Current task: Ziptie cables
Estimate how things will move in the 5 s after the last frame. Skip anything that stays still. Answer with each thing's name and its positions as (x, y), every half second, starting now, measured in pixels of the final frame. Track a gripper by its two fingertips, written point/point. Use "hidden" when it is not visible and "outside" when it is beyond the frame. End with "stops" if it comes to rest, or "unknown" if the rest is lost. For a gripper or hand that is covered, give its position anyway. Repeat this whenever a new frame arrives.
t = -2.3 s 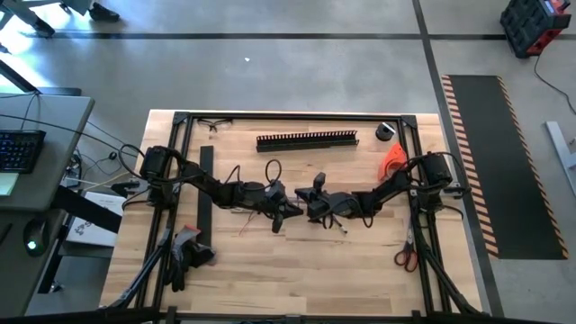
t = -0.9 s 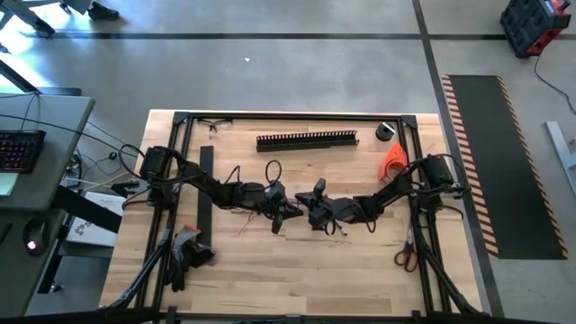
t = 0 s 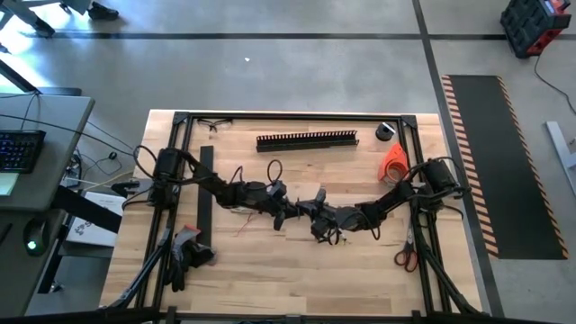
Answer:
black zip tie: (298, 210) (299, 208) (302, 204) (310, 201) (311, 201) (309, 204) (309, 207) (311, 208) (310, 209) (310, 213) (302, 212)
robot's left gripper: (304, 212)/(304, 212) (304, 212)/(304, 212) (311, 214)/(311, 214) (320, 214)/(320, 214) (320, 213)/(320, 213) (320, 214)/(320, 214) (319, 217)/(319, 219) (317, 205)/(318, 208) (314, 212)/(316, 222) (313, 212)/(314, 223) (291, 200)/(294, 210)
robot's right gripper: (296, 205)/(296, 205) (300, 206)/(299, 200) (315, 211)/(317, 198) (321, 220)/(325, 209) (316, 221)/(320, 212) (319, 212)/(319, 211) stops

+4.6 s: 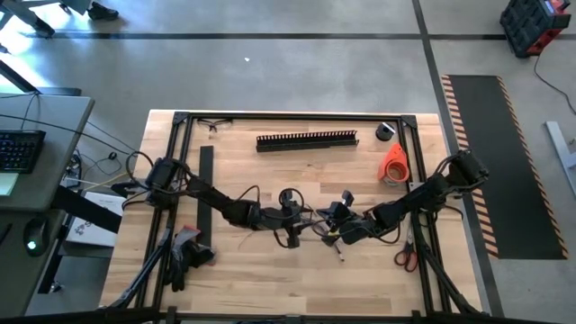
bundle of cables: (290, 217) (292, 219) (292, 219) (292, 220) (293, 221) (295, 216) (297, 213) (301, 210) (301, 210) stops
black zip tie: (310, 214) (300, 212) (300, 210) (299, 212) (299, 213) (299, 212) (297, 211) (300, 208) (297, 207) (298, 204) (306, 202)
robot's left gripper: (313, 212)/(314, 223) (281, 202)/(283, 211) (265, 213)/(267, 222) (269, 215)/(272, 225) (271, 222)/(272, 226) (276, 226)/(276, 227) (281, 230)/(282, 232) (281, 227)/(282, 232) (275, 221)/(275, 225) (280, 220)/(280, 223) (287, 201)/(288, 207)
robot's right gripper: (317, 211)/(317, 211) (317, 211)/(317, 211) (315, 211)/(315, 211) (312, 224)/(313, 220) (317, 227)/(318, 220) (318, 209)/(318, 209) (318, 205)/(317, 200) (324, 213)/(322, 203) (303, 232)/(301, 222) (295, 220)/(295, 218) (305, 212)/(305, 212)

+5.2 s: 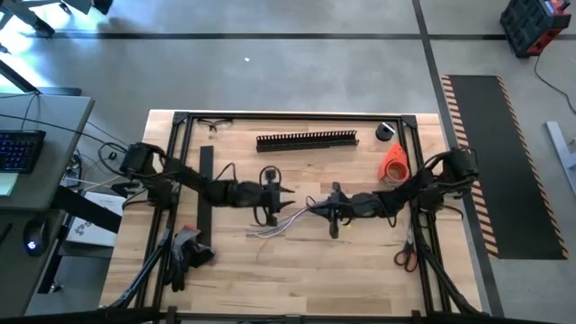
bundle of cables: (299, 216) (298, 221) (298, 222) (298, 223) (300, 225) (302, 222) (301, 210) (301, 198) stops
black zip tie: (310, 202) (312, 209) (314, 213) (315, 218) (316, 220) (312, 221) (304, 215) (301, 202) (302, 197) stops
robot's left gripper: (295, 193)/(295, 201) (309, 203)/(307, 210) (313, 205)/(312, 209) (312, 210)/(312, 210) (319, 212)/(319, 212) (315, 214)/(315, 214) (304, 209)/(304, 209) (296, 186)/(296, 186) stops
robot's right gripper: (309, 209)/(309, 209) (311, 217)/(311, 217) (311, 220)/(311, 220) (312, 219)/(313, 217) (326, 228)/(327, 217) (331, 221)/(332, 214) (325, 198)/(325, 198) (321, 182)/(322, 173) (313, 199)/(317, 189) (308, 199)/(312, 190) (306, 193)/(307, 190)

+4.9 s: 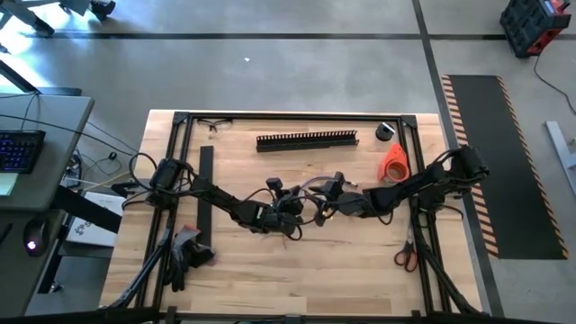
robot's left gripper: (299, 186)/(299, 186) (301, 188)/(301, 188) (300, 189)/(301, 195) (299, 190)/(301, 197) (291, 190)/(293, 198) (282, 197)/(286, 205) (296, 178)/(298, 189) (299, 184)/(299, 196) (306, 189)/(305, 199) (305, 195)/(305, 196) (306, 192)/(306, 192)
robot's right gripper: (305, 194)/(308, 189) (310, 195)/(310, 195) (308, 203)/(308, 203) (308, 203)/(308, 203) (309, 195)/(309, 195) (312, 185)/(312, 185) (306, 188)/(306, 188) stops

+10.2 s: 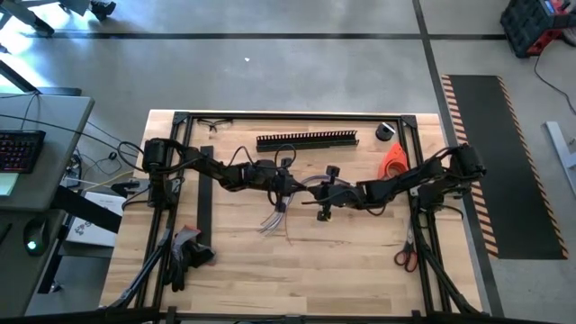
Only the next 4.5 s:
robot's right gripper: (308, 189)/(308, 189) (326, 201)/(326, 201) (321, 207)/(321, 207) (310, 198)/(311, 188) (307, 195)/(308, 192) (310, 194)/(310, 194) (327, 201)/(327, 201) (312, 198)/(314, 189) (310, 194)/(310, 193) (309, 193)/(309, 193)

